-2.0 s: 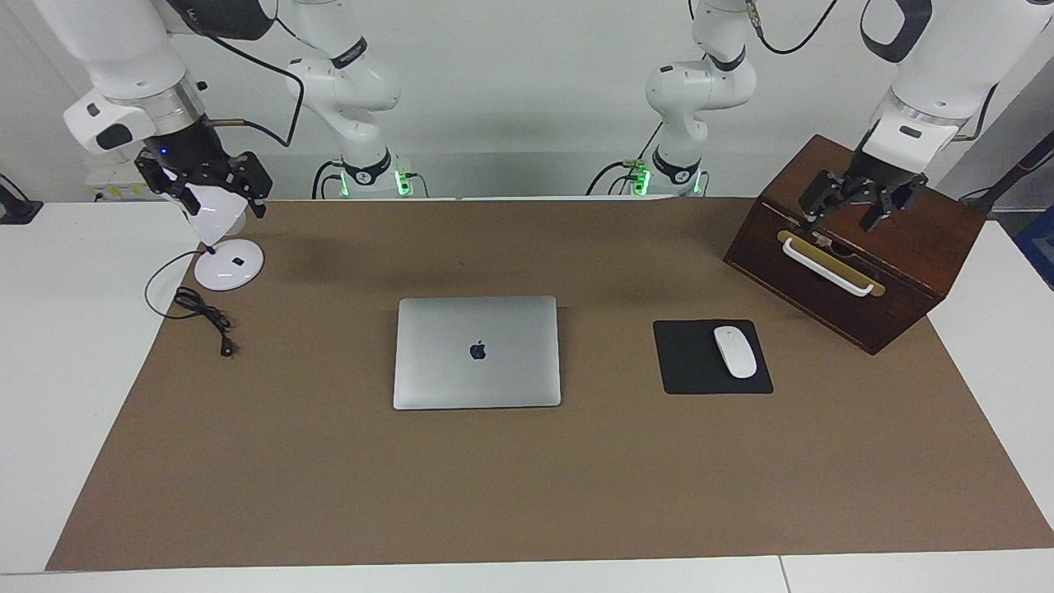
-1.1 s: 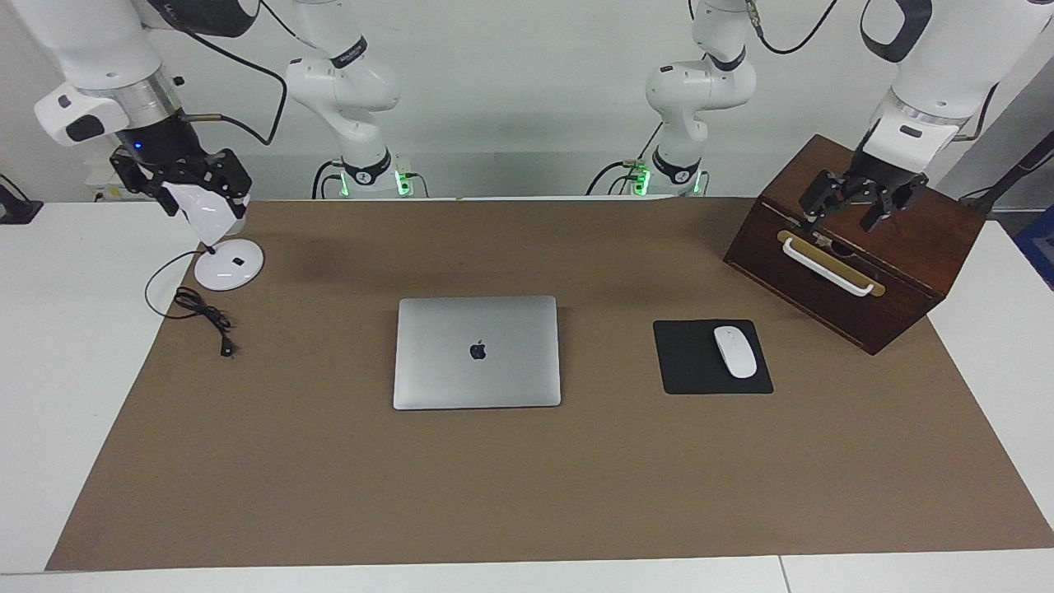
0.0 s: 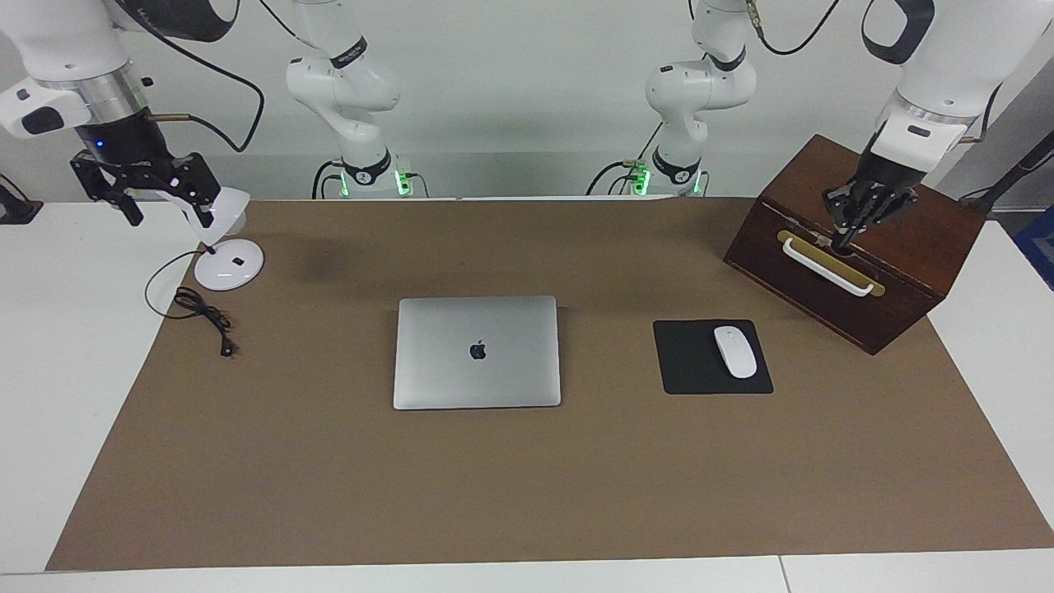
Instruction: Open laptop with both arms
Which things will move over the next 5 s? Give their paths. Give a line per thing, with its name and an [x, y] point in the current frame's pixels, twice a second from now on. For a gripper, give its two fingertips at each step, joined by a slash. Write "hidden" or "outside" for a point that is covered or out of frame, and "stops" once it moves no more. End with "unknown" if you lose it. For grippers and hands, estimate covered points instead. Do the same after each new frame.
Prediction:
robot's left gripper: [838, 241]/[845, 241] [826, 257]/[826, 257] [782, 279]/[783, 279] [749, 294]/[749, 294] [711, 303]/[712, 303] [666, 301]/[666, 301] [625, 297]/[625, 297] [602, 294]/[603, 294] [573, 292]/[573, 292] [554, 298]/[555, 298] [549, 311]/[550, 311]
robot's right gripper: [139, 222]/[205, 224] [118, 268]/[186, 269] [137, 315]/[200, 312] [198, 367]/[244, 362] [288, 380]/[314, 378] [347, 354]/[368, 355] [379, 312]/[397, 317] [394, 280]/[405, 287] [427, 267]/[434, 277] [428, 273]/[435, 286] [425, 282]/[433, 297]

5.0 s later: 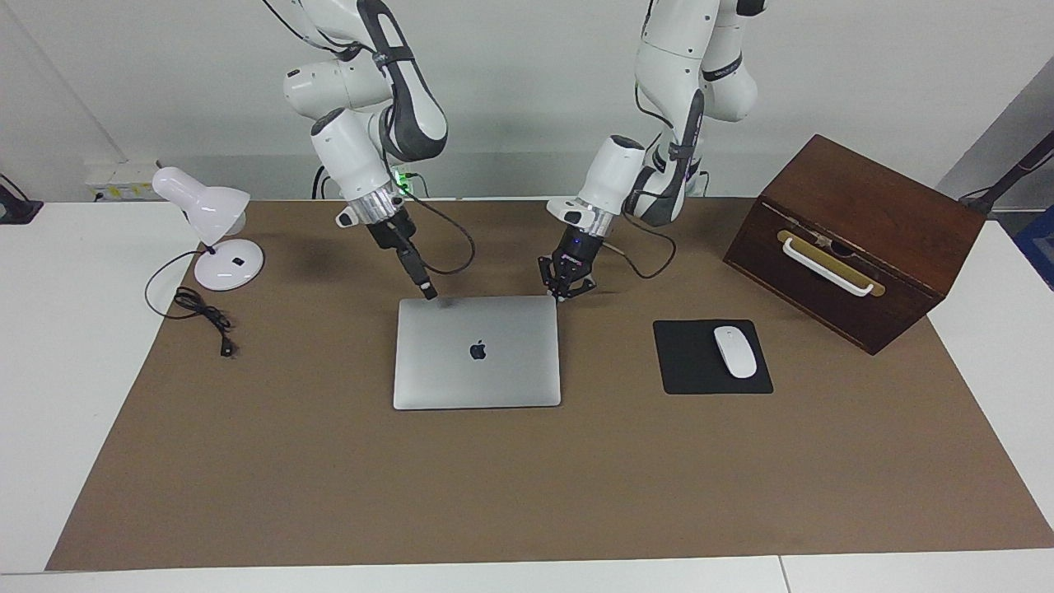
robot's right gripper: [425, 283]/[433, 298] [430, 294]/[438, 310] [434, 300]/[443, 317] [436, 302]/[444, 318] [439, 305]/[447, 321] [445, 315]/[453, 329] [447, 326]/[454, 338] [440, 342]/[448, 353] [418, 361]/[424, 370] [410, 380]/[415, 389] [415, 378]/[420, 387]

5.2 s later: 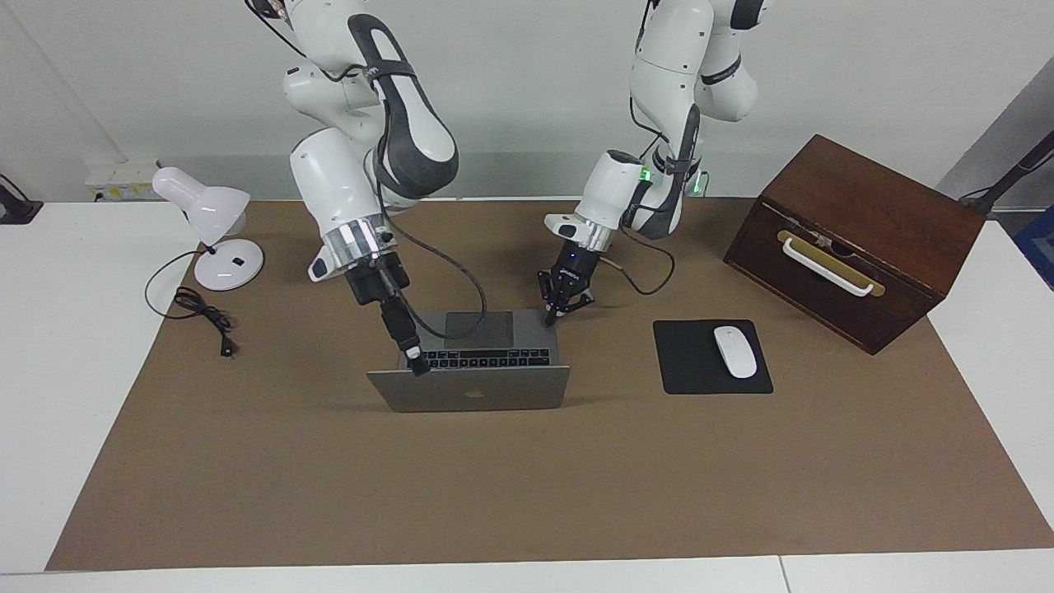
robot's left gripper: [549, 326]/[549, 326] [550, 328]/[550, 328] [549, 332]/[550, 333] [561, 332]/[561, 332] [588, 320]/[589, 321] [650, 307]/[650, 308] [737, 286]/[737, 286] [786, 273]/[819, 276] [812, 260]/[864, 258] [823, 237]/[874, 232] [826, 216]/[876, 212]
robot's right gripper: [418, 366]/[422, 372] [413, 315]/[413, 309] [350, 332]/[370, 318] [217, 293]/[257, 277] [166, 217]/[221, 207] [226, 210]/[281, 213] [227, 238]/[287, 237] [244, 241]/[304, 238] [241, 222]/[302, 219] [228, 229]/[293, 220] [249, 235]/[313, 226]

